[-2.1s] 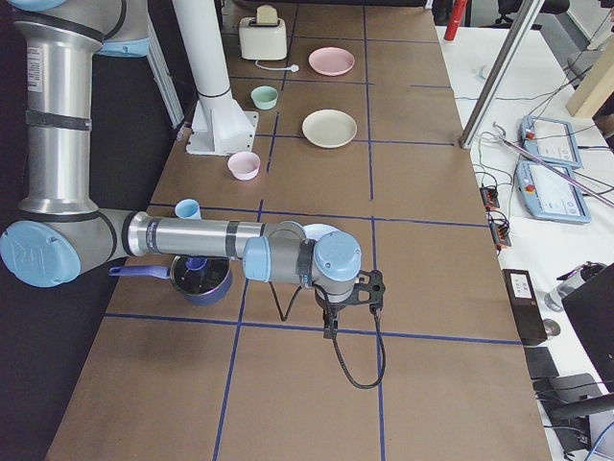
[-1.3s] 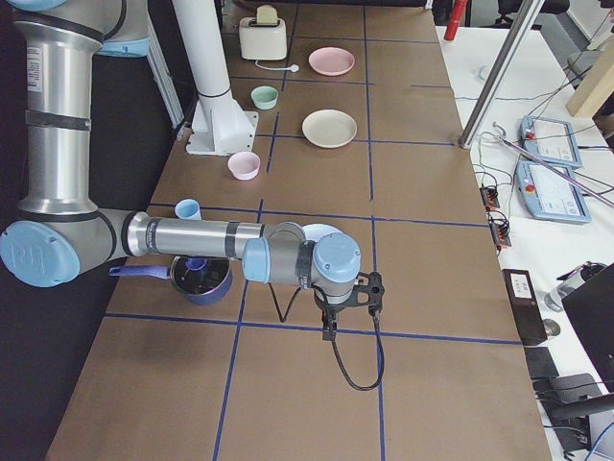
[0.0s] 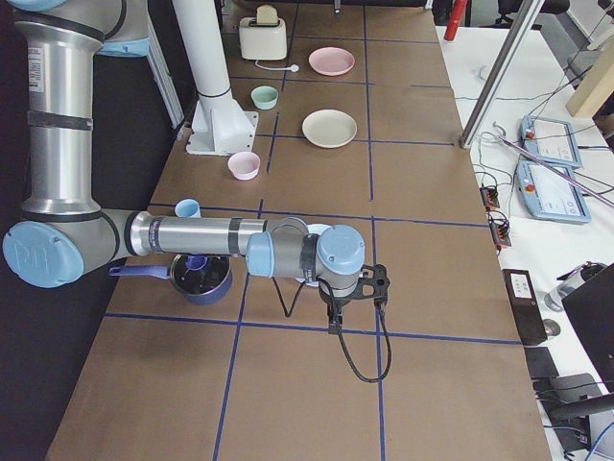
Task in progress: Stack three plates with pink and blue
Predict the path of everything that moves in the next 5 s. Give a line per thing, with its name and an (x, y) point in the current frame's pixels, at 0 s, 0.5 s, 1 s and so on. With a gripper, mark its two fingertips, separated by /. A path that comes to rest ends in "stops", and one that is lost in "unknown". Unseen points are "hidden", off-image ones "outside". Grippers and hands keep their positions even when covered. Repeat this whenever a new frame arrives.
pink plate: (331, 61) (331, 61) (330, 60) (330, 59) (329, 59) (340, 50) (352, 41) (345, 67) (335, 99) (330, 114) (330, 120)
robot's left gripper: (333, 17)/(334, 24) (326, 39)/(328, 46) (326, 48)/(328, 56) (326, 52)/(327, 59) (325, 54)/(325, 55) (329, 37)/(329, 38) (341, 30)/(342, 30) (334, 61)/(334, 61) (318, 90)/(319, 91) (319, 103)/(320, 103) (318, 94)/(324, 98)
robot's right gripper: (335, 290)/(334, 325) (339, 287)/(338, 322) (339, 287)/(339, 322) (339, 287)/(339, 322) (343, 284)/(344, 319) (351, 278)/(353, 313) (354, 275)/(353, 310) (354, 267)/(352, 300) (353, 260)/(351, 292) (353, 254)/(351, 286) (341, 253)/(338, 284)

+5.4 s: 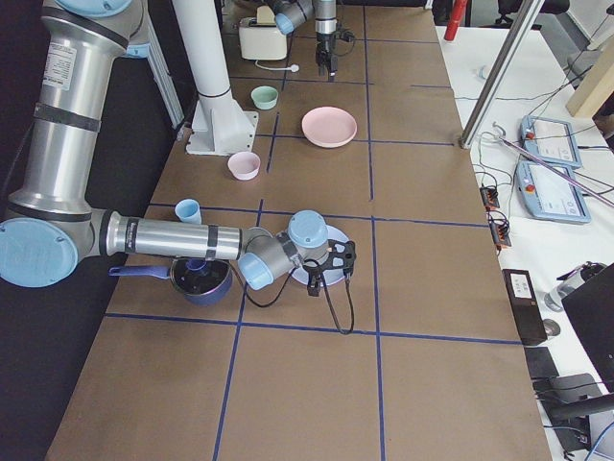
blue plate: (319, 255) (319, 255) (319, 255) (319, 251) (323, 234) (342, 192) (361, 146) (358, 128) (348, 127) (338, 125) (330, 124)
robot's left gripper: (321, 79)/(330, 85) (323, 59)/(329, 66) (325, 46)/(329, 54) (326, 42)/(330, 50) (327, 39)/(331, 48) (332, 29)/(333, 39) (340, 17)/(338, 27) (345, 11)/(343, 20) stops
robot's right gripper: (320, 260)/(317, 289) (316, 272)/(312, 300) (317, 279)/(313, 303) (318, 282)/(318, 287) (319, 270)/(318, 272) (340, 221)/(340, 223) (360, 174)/(359, 176) (351, 143)/(351, 144) (333, 133)/(333, 134) (331, 132)/(331, 133) (332, 124)/(331, 137)

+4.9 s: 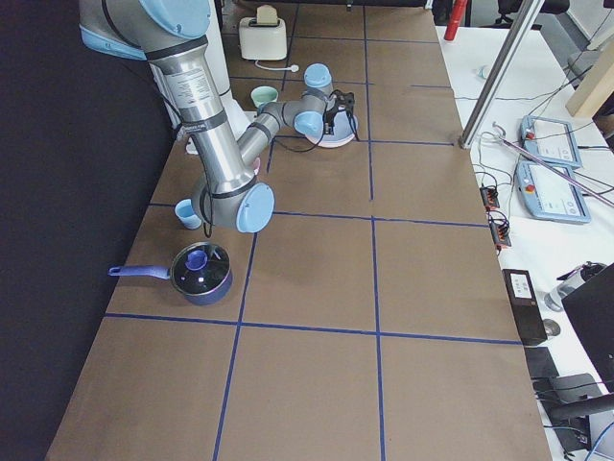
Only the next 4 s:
robot's left gripper: (348, 8)/(346, 16) (348, 7)/(346, 16) outside/(347, 6) outside/(344, 2) stops
robot's right gripper: (332, 127)/(331, 135) (343, 124)/(341, 144) (368, 159)/(370, 179) (381, 215)/(388, 240) (369, 262)/(374, 293) (363, 285)/(363, 319) (358, 288)/(357, 323) stops

